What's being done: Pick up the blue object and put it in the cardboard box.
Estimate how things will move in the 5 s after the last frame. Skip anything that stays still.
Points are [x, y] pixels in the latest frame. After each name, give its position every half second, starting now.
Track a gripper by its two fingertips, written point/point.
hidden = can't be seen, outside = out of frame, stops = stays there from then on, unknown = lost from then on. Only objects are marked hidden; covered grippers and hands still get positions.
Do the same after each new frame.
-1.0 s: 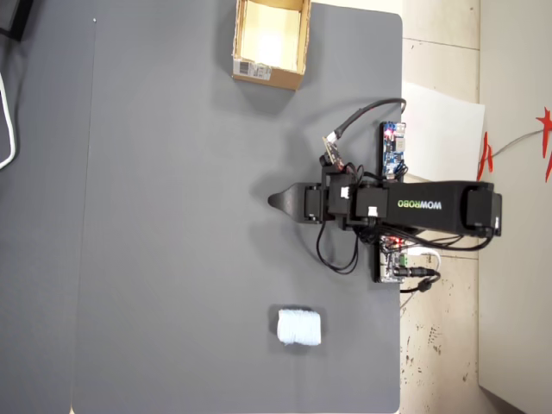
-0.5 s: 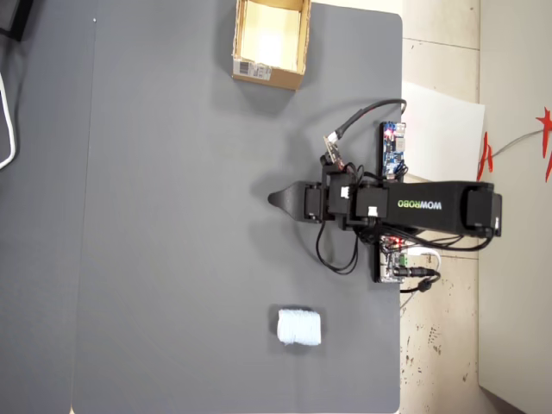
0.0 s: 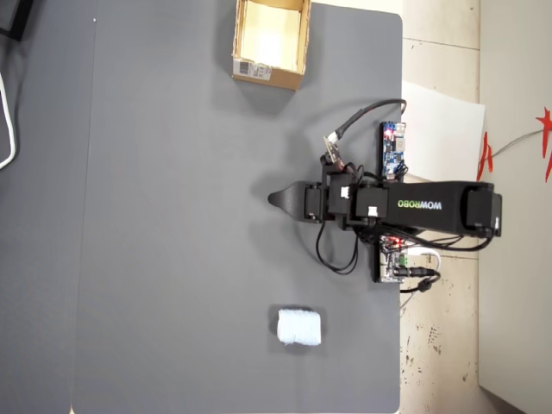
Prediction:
light blue yarn spool: [299, 327] [299, 327] [299, 327] [299, 327] [299, 327] [299, 327] hidden hidden [285, 327] [246, 264] [230, 183]
black robot gripper: [268, 199]/[273, 200] [268, 197]/[273, 198] [268, 197]/[273, 198] [274, 236]/[282, 229] [282, 286]/[294, 268] [290, 336]/[305, 307] [291, 336]/[304, 311] [292, 336]/[303, 315] [278, 337]/[291, 318] [230, 254]/[247, 250] [220, 156]/[234, 171]

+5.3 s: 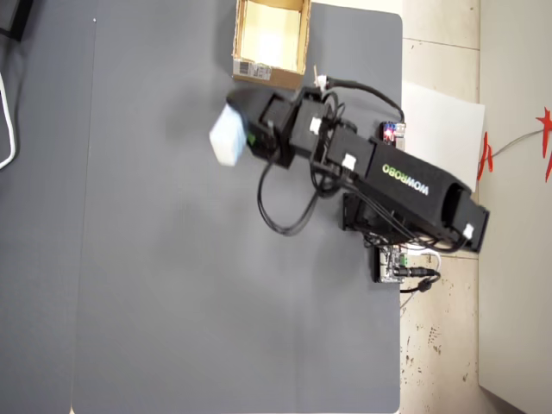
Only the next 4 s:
light blue yarn spool: [230, 134] [249, 82] [265, 47] [276, 24] stops
black robot gripper: [228, 97]/[239, 126] [250, 50]/[256, 83] [268, 22]/[270, 57] [271, 6]/[272, 44] [247, 32]/[254, 67] [249, 130]/[255, 140] [261, 203]/[265, 199] [266, 210]/[270, 210] [267, 208]/[272, 208]

